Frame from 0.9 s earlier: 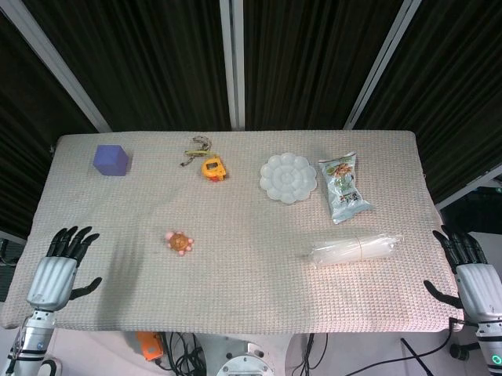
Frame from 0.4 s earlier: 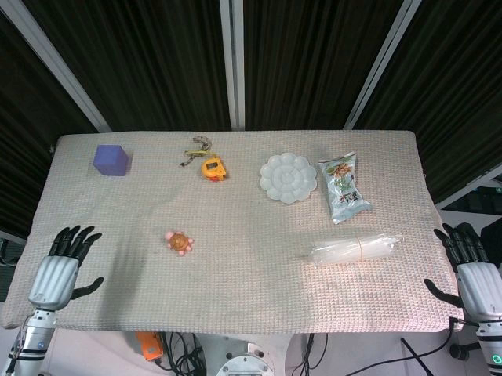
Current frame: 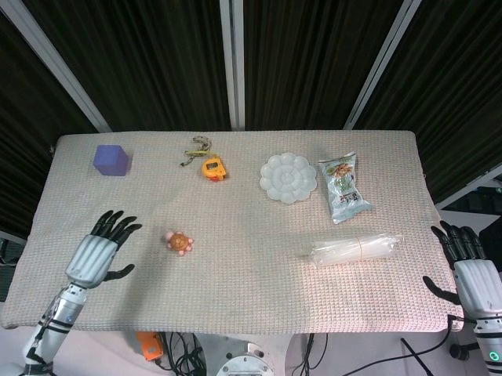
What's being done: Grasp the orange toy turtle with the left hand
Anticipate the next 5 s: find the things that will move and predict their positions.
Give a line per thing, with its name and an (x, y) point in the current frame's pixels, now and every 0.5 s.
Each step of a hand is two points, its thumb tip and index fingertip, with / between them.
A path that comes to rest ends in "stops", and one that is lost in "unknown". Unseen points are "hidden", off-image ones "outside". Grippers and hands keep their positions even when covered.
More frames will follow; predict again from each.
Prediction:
orange toy turtle: (180, 242) (180, 242) (180, 243) (177, 245) (177, 246) (178, 248) (172, 247) (172, 249) (172, 255) (172, 259) (174, 260)
left robot hand: (133, 266)/(141, 226) (180, 262)/(192, 229) (179, 253)/(189, 233) (178, 251)/(181, 240) (178, 251)/(179, 242) (177, 256)/(187, 231) (175, 254)/(178, 238) (176, 256)/(170, 248) (176, 261)/(166, 257) (176, 265)/(165, 261) (175, 269)/(183, 235)

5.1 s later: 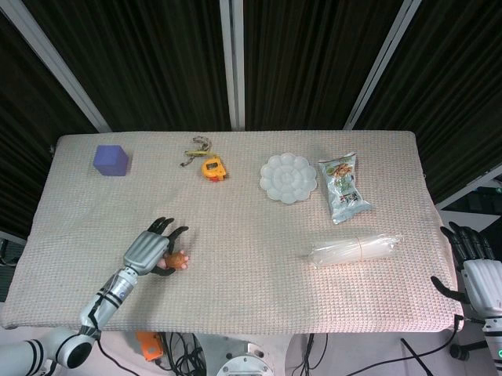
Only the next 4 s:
left robot hand: (174, 269)/(187, 228) (173, 265)/(186, 229) (173, 259)/(180, 242) (173, 255)/(176, 244) (174, 260)/(184, 239) (173, 268)/(185, 230) (177, 257)/(176, 246) (174, 258)/(176, 232) (167, 258)/(175, 210)

